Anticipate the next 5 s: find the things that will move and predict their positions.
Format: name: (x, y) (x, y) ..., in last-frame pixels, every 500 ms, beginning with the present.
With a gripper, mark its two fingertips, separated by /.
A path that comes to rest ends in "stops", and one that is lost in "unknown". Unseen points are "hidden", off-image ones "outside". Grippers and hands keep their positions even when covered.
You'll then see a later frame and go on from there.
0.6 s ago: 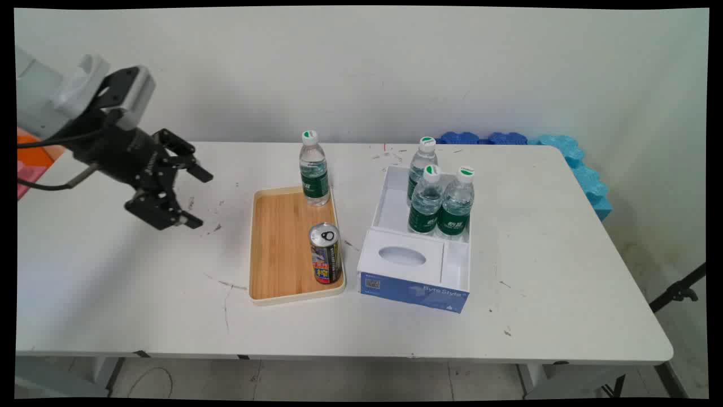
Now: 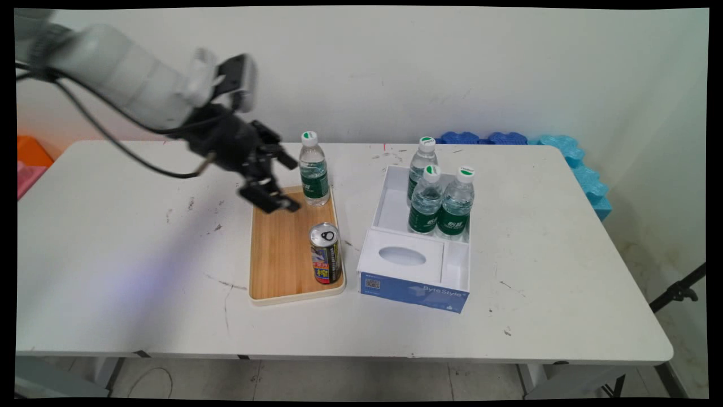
clear water bottle with green label: (426, 202) (426, 202) (426, 202) (426, 203) (427, 203) (421, 194) (407, 173) (378, 159) (320, 157) (285, 157) (264, 158)
black robot gripper: (298, 208)/(295, 165) (353, 206)/(346, 165) (408, 204)/(398, 165) (430, 209)/(421, 174) (437, 209)/(430, 182) (431, 197)/(425, 175) (416, 175)/(410, 153) (385, 160)/(380, 137) (323, 158)/(321, 136) (287, 157)/(285, 135) (267, 159)/(265, 137)

